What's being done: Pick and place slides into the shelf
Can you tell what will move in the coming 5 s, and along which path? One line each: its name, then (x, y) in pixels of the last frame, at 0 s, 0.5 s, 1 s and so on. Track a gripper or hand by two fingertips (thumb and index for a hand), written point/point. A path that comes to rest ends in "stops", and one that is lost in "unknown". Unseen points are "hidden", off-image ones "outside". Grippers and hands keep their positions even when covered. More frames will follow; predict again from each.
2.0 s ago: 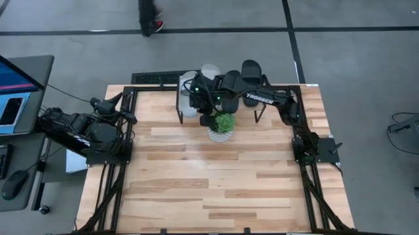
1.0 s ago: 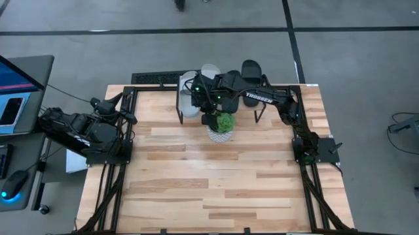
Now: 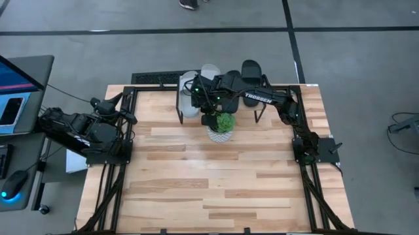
human hand: outside outside outside outside outside outside outside (233, 216)/(237, 203) (231, 212)/(235, 199) (229, 208)/(234, 196) (229, 207)/(234, 194)
robot's right gripper: (201, 111)/(201, 111) (200, 111)/(200, 111) (201, 112)/(201, 112) (201, 117)/(201, 117) (197, 116)/(197, 116) (204, 115)/(204, 115) (205, 88)/(205, 88) (212, 63)/(212, 63) (217, 61)/(217, 61) (215, 71)/(215, 71) (216, 68)/(216, 68)

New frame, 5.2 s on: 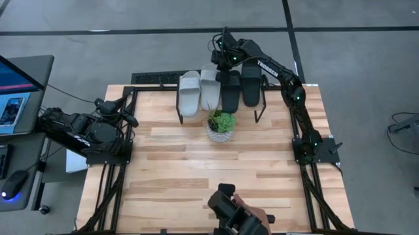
human hand: (230, 206)/(235, 194) (228, 211)/(232, 199) (226, 209)/(230, 196) (224, 209)/(228, 197) (222, 212)/(225, 201) (223, 210)/(227, 198) (247, 218)/(253, 207) (287, 234)/(295, 227) outside outside outside
robot's right gripper: (217, 69)/(217, 69) (216, 74)/(216, 74) (214, 71)/(214, 71) (211, 71)/(211, 71) (211, 76)/(211, 76) (211, 75)/(211, 75) (223, 49)/(223, 49) (254, 57)/(254, 57) (246, 74)/(246, 74) (260, 65)/(260, 65) (262, 72)/(262, 72)

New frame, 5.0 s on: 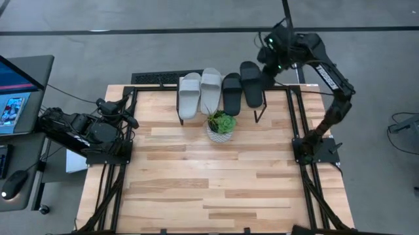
robot's right gripper: (262, 72)/(262, 72) (265, 91)/(265, 91) (244, 103)/(244, 103) (245, 95)/(245, 95) (247, 87)/(247, 87) (242, 90)/(242, 90) (238, 88)/(238, 88) (239, 91)/(239, 91) (247, 87)/(247, 87) (255, 64)/(255, 64) (253, 51)/(253, 51)

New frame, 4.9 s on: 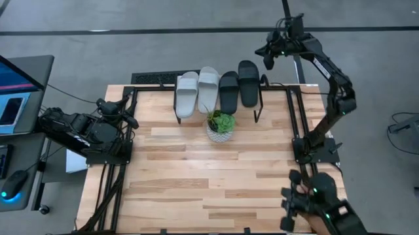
human hand: (297, 211)/(301, 185) (286, 198)/(286, 173) (287, 206)/(284, 181) (283, 212)/(279, 188) (281, 217)/(274, 192) (283, 215)/(276, 189) (288, 218)/(281, 190) outside outside outside outside
robot's right gripper: (255, 52)/(255, 52) (246, 50)/(246, 50) (247, 59)/(247, 59) (244, 66)/(244, 66) (241, 70)/(241, 70) (242, 67)/(242, 67) (242, 55)/(242, 55) (245, 79)/(245, 79) (232, 106)/(232, 106) (228, 117)/(228, 117) (228, 117)/(228, 117)

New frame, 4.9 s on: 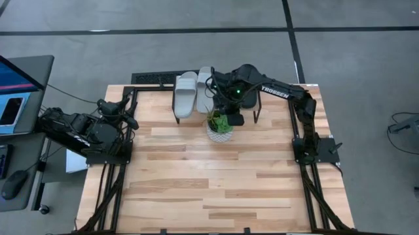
robot's left gripper: (130, 98)/(137, 102) (130, 98)/(137, 102) (130, 98)/(137, 102) (130, 98)/(137, 102) (131, 98)/(137, 102) (127, 96)/(134, 99) (137, 107)/(142, 114) (141, 122)/(143, 130) (142, 126)/(143, 133) (147, 137)/(149, 144) (152, 144)/(154, 150)
robot's right gripper: (228, 117)/(228, 117) (229, 114)/(229, 114) (230, 110)/(230, 110) (231, 113)/(231, 113) (243, 80)/(243, 80) (246, 79)/(246, 79) (243, 113)/(243, 113) (239, 136)/(239, 136) (255, 142)/(255, 142) (279, 137)/(279, 137) (266, 145)/(266, 145)

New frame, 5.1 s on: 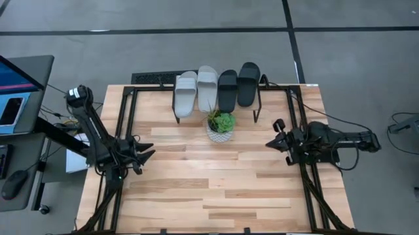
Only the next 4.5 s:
robot's left gripper: (153, 145)/(155, 151) (156, 146)/(157, 152) (164, 151)/(166, 155) (143, 146)/(141, 156) (152, 153)/(151, 161) (156, 154)/(155, 161) (156, 157)/(155, 164) (156, 158)/(155, 165) (156, 158)/(155, 165) (154, 164)/(152, 172)
robot's right gripper: (266, 145)/(266, 145) (264, 147)/(264, 147) (263, 146)/(263, 146) (263, 145)/(263, 145) (260, 146)/(260, 146) (256, 151)/(256, 151) (256, 155)/(256, 155) (261, 158)/(261, 158) (270, 164)/(270, 164) (274, 172)/(274, 172)

